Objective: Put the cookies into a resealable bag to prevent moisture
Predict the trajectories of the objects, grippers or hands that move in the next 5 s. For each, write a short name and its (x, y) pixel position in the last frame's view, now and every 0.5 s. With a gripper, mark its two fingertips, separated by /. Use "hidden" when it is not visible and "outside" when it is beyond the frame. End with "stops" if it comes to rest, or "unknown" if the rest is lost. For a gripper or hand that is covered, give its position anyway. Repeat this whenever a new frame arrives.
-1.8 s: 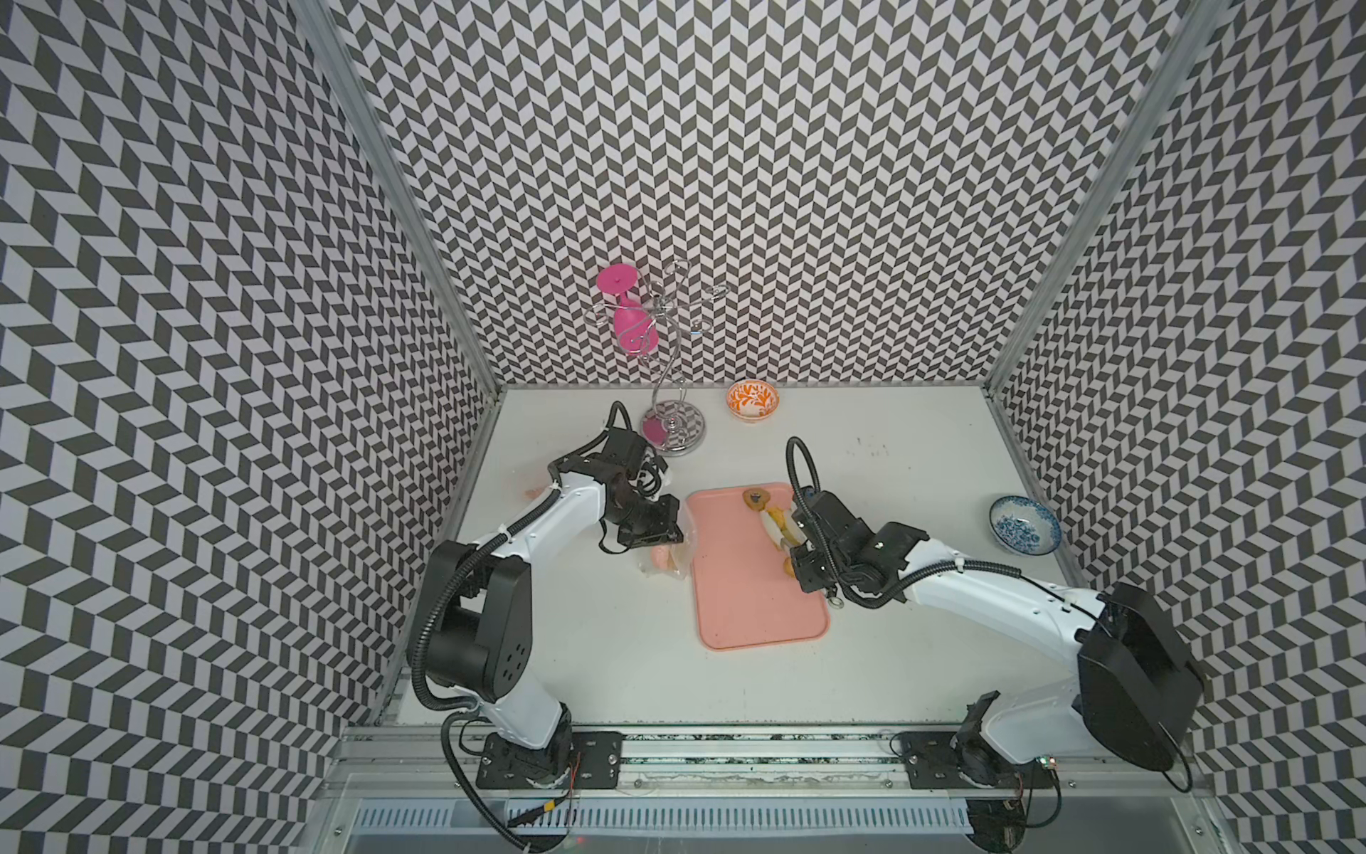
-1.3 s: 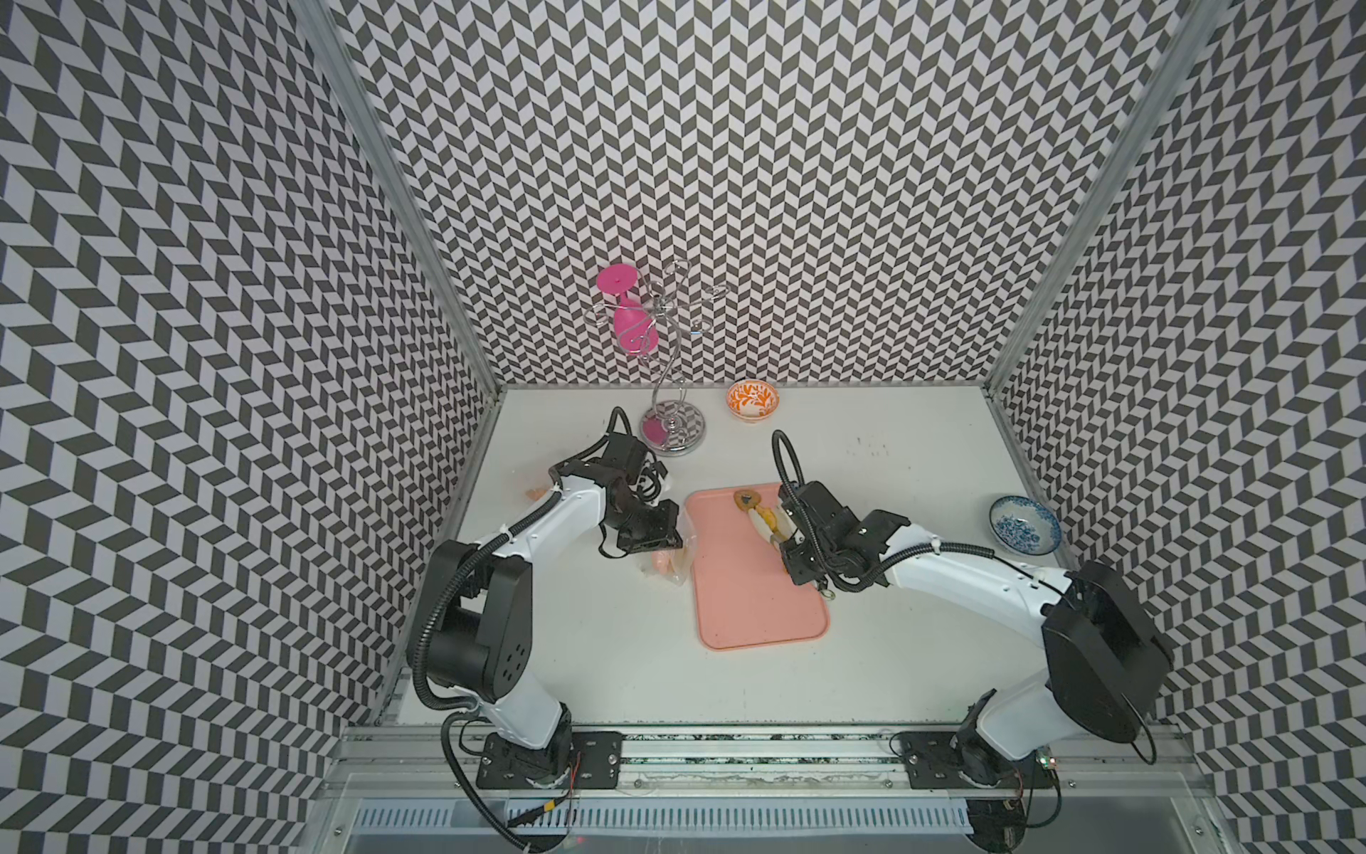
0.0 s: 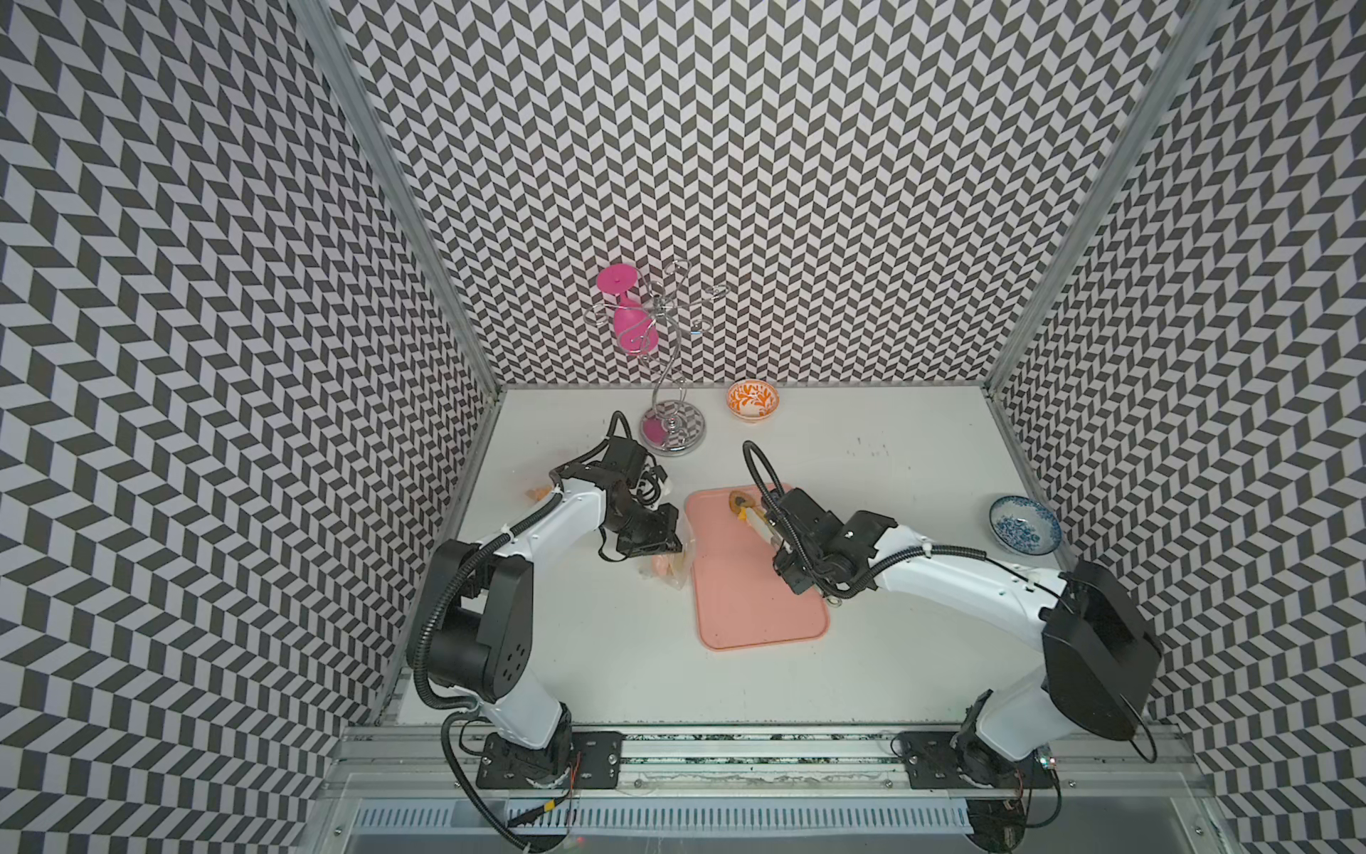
metal tongs with cream tips: (785, 551) (768, 553) (751, 565) (747, 567) (749, 564) (752, 561) (758, 560) (765, 560) stops
orange oblong cookie: (747, 515) (713, 510) (690, 521) (685, 527) (686, 528) (689, 527) (698, 531) (707, 535) (714, 544) (721, 554) (728, 564)
left gripper: (681, 549)/(677, 553) (683, 540)/(679, 544) (681, 537)/(677, 541) (680, 534)/(676, 538) (678, 529)/(674, 533) (680, 527)/(676, 531) (688, 530)/(684, 534) (696, 533)/(692, 537) stops
right gripper: (777, 562)/(792, 549) (768, 564)/(781, 553) (749, 576)/(760, 565) (744, 579)/(755, 566) (747, 575)/(758, 562) (749, 572)/(760, 559) (755, 570)/(767, 558) (761, 568)/(773, 557) stops

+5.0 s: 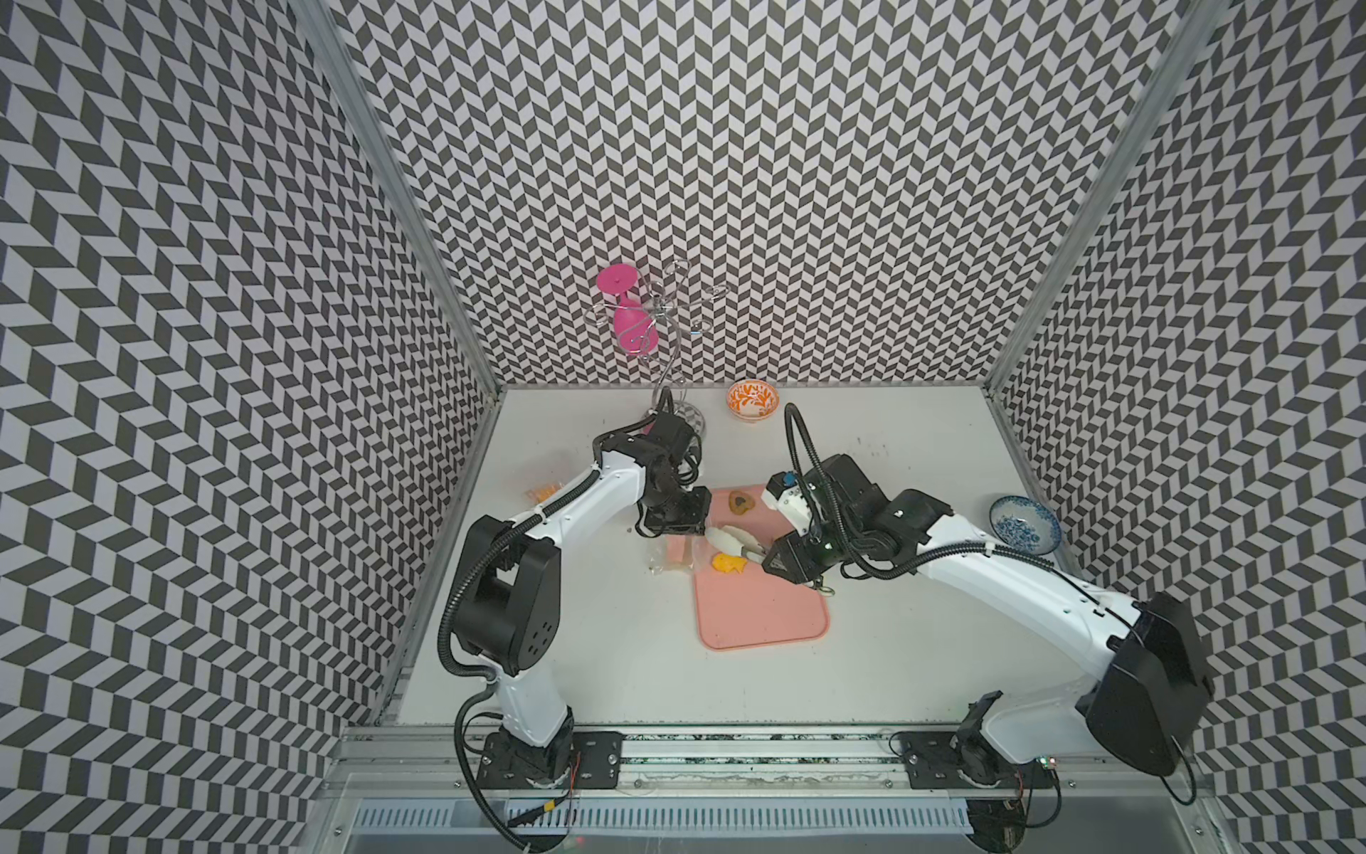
metal tongs with cream tips: (768, 555) (782, 564) (787, 574) (781, 585) (773, 579) (777, 575) (764, 555) (743, 532) (736, 546) (746, 539) (780, 523)
orange oblong cookie: (728, 564) (728, 564) (728, 564) (728, 564) (728, 564) (733, 556) (721, 526) (700, 495) (689, 517) (682, 547) (682, 553)
left gripper: (704, 529)/(700, 534) (699, 531)/(695, 535) (693, 531)/(689, 535) (687, 529)/(683, 534) (685, 521)/(681, 525) (684, 522)/(680, 526) (682, 520)/(678, 525) stops
right gripper: (764, 566)/(777, 553) (779, 576)/(793, 561) (787, 587)/(801, 569) (785, 598)/(796, 579) (781, 594)/(790, 576) (784, 589)/(792, 572) (771, 570)/(780, 554) (749, 549)/(760, 536) (739, 559)/(749, 547) (748, 552)/(760, 539) (782, 536)/(794, 522)

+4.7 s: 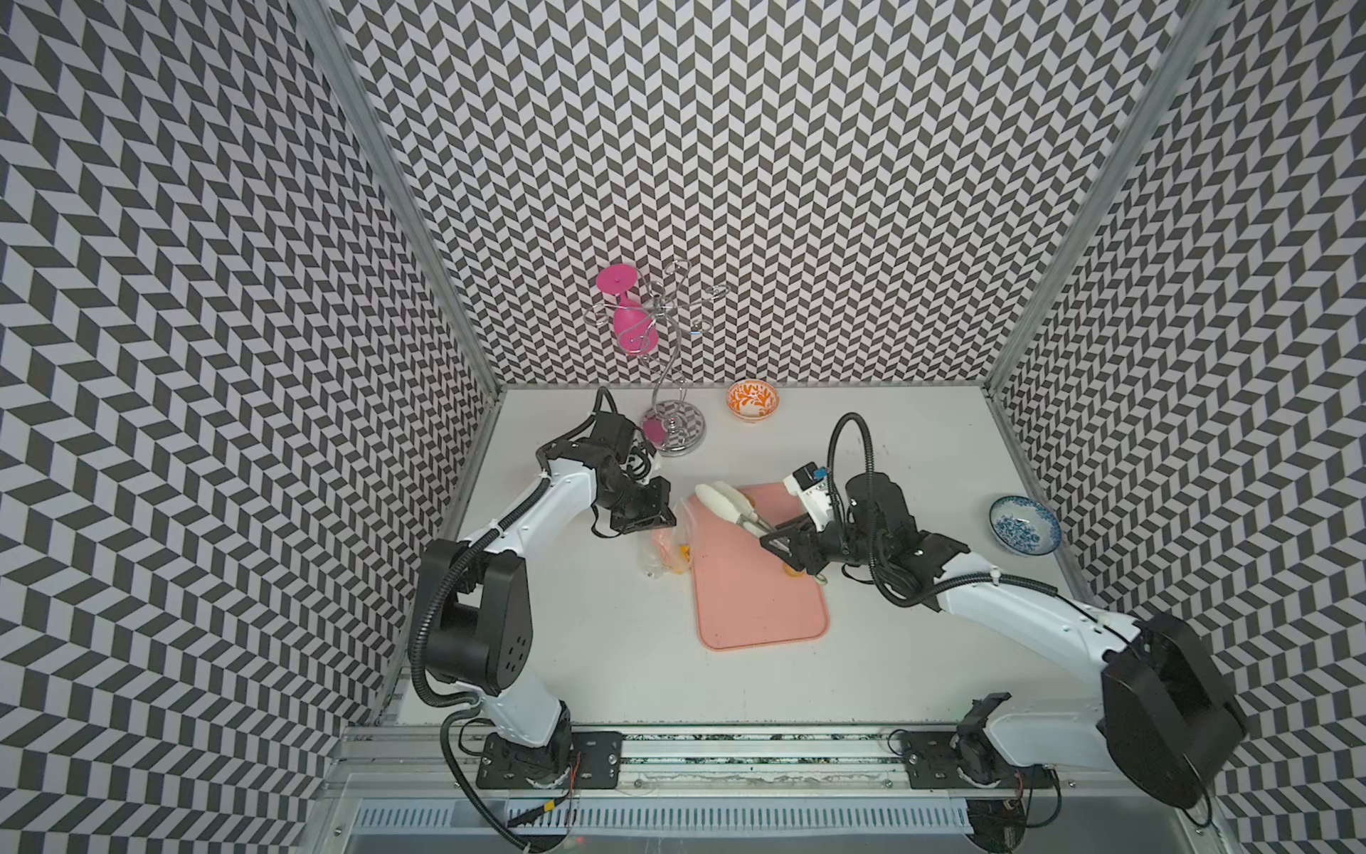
metal tongs with cream tips: (758, 529) (794, 519) (783, 523) (777, 527) (781, 527) (756, 540) (739, 546) (742, 540) (798, 534) (832, 545) (823, 554)
brown heart cookie: (741, 502) (741, 502) (741, 502) (738, 502) (743, 500) (706, 508) (691, 520) (681, 538) stops
right gripper: (760, 542)/(773, 529) (796, 532)/(809, 517) (781, 536)/(796, 521) (773, 538)/(788, 525) (779, 538)/(792, 525) (760, 555)/(771, 540) (743, 561)/(755, 545) (745, 556)/(758, 540) (796, 551)/(813, 533) (834, 562)/(848, 543) (829, 571)/(839, 551)

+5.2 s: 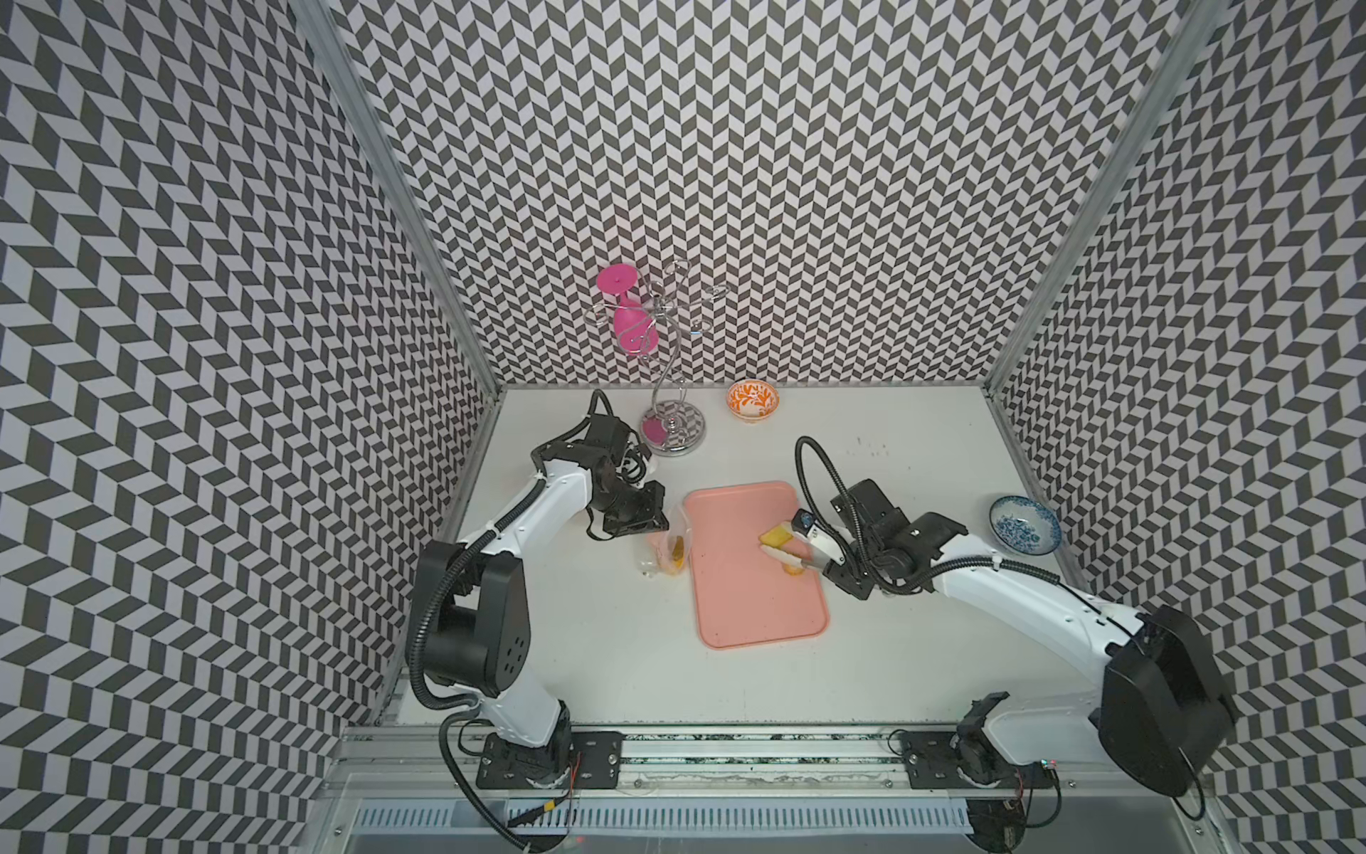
metal tongs with cream tips: (817, 555) (794, 549) (799, 556) (795, 557) (796, 553) (783, 540) (738, 536) (728, 536) (741, 534) (809, 538) (843, 580)
yellow square cookie: (777, 536) (758, 540) (754, 544) (753, 544) (756, 540) (738, 523) (687, 519) (679, 527) (675, 558) stops
right gripper: (822, 572)/(832, 551) (798, 564)/(809, 544) (805, 574)/(816, 552) (802, 576)/(812, 553) (800, 572)/(811, 551) (790, 557)/(800, 538) (751, 555)/(760, 534) (741, 555)/(749, 532) (752, 556)/(763, 531) (817, 562)/(830, 536) (852, 601)/(858, 575)

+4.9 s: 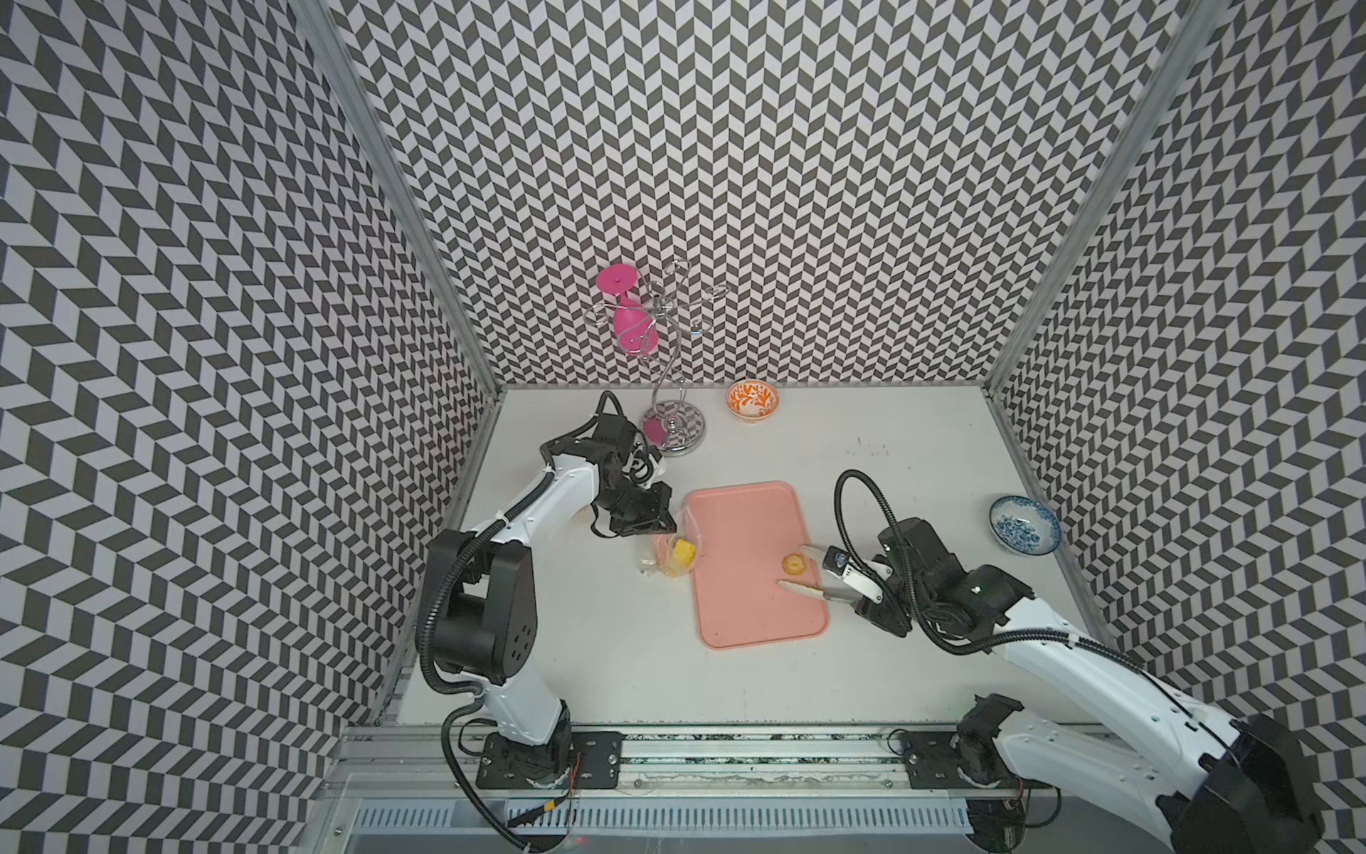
metal tongs with cream tips: (845, 581) (837, 576) (830, 571) (824, 566) (767, 544) (744, 540) (749, 550) (765, 566) (782, 582) stops
orange oblong cookie: (681, 564) (683, 566) (683, 567) (683, 568) (683, 566) (680, 566) (676, 560) (671, 551) (667, 542) (657, 549) (651, 554)
yellow square cookie: (683, 551) (685, 556) (685, 556) (685, 557) (685, 555) (684, 555) (680, 550) (674, 542) (669, 533) (661, 541) (655, 549)
round golden cookie: (794, 566) (790, 562) (783, 555) (777, 549) (716, 526) (684, 545) (672, 554) (667, 550) (663, 545) (653, 551) (647, 554)
left gripper: (675, 525)/(670, 529) (678, 530)/(673, 535) (679, 532)/(675, 536) (681, 534)/(677, 538) (679, 530)/(675, 534) (673, 528)/(669, 532) (667, 523)/(663, 528) (662, 516)/(657, 522) (656, 510)/(652, 516) (648, 508)/(644, 515) (641, 508)/(638, 514)
right gripper: (854, 602)/(860, 576) (845, 596)/(852, 572) (838, 588)/(845, 568) (830, 581)/(839, 564) (775, 561)/(784, 542) (754, 559)/(763, 538) (754, 566)/(763, 544) (761, 576)/(772, 555) (769, 587)/(781, 566) (706, 573)/(717, 551) (657, 555)/(666, 537)

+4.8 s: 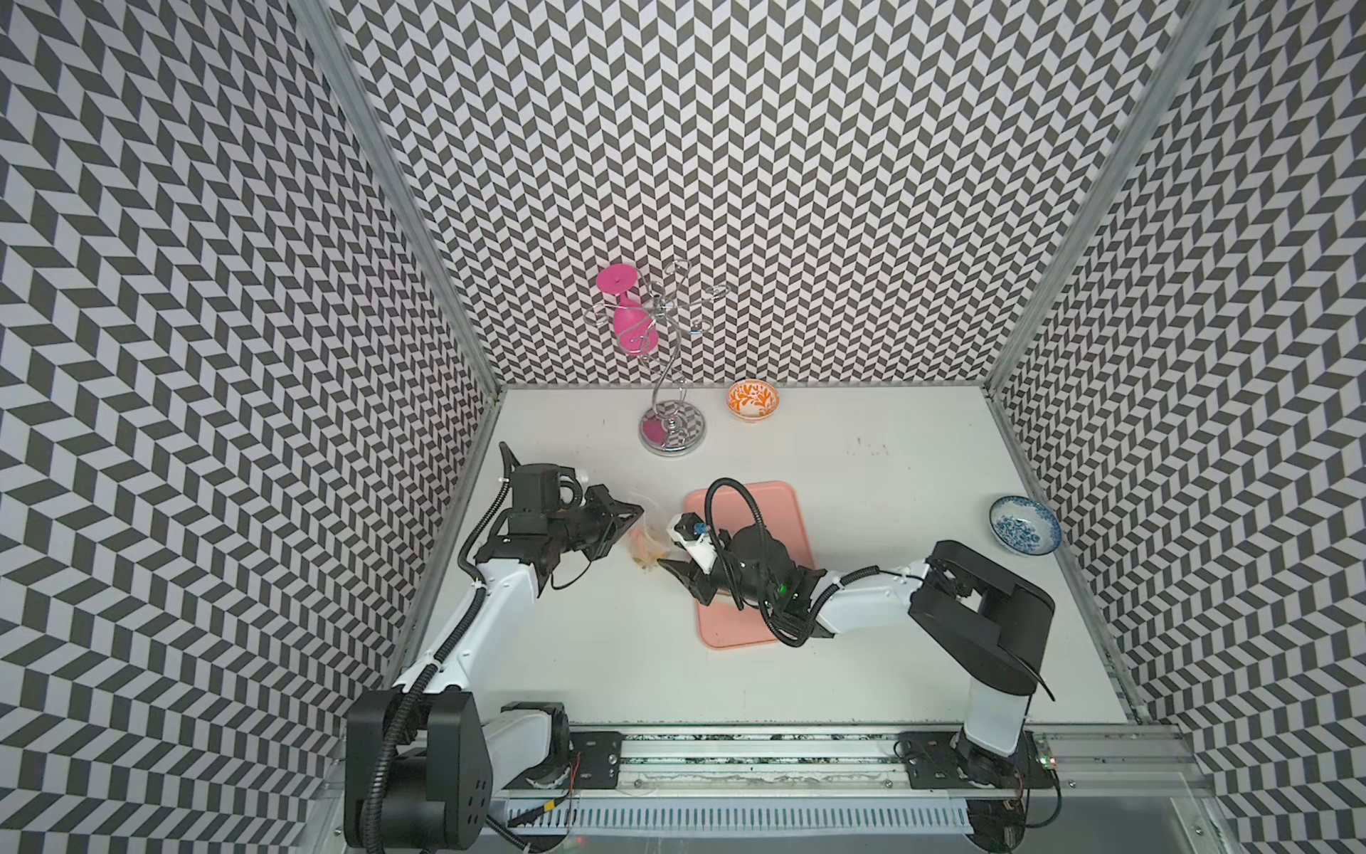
yellow square cookie: (655, 549) (655, 550) (666, 553) stops
left gripper: (642, 508)/(638, 515) (639, 507)/(637, 513) (628, 485)/(625, 494) (634, 476)/(630, 486) (656, 495)/(651, 504) (672, 512)/(666, 518) (676, 511)/(671, 516) (681, 510)/(677, 515) (679, 512)/(675, 516) (675, 512)/(670, 517) (663, 509)/(658, 516)
right gripper: (657, 562)/(668, 538) (656, 546)/(664, 535) (663, 531)/(668, 525) (672, 525)/(676, 519) (679, 520)/(682, 513) (683, 516)/(685, 509) stops

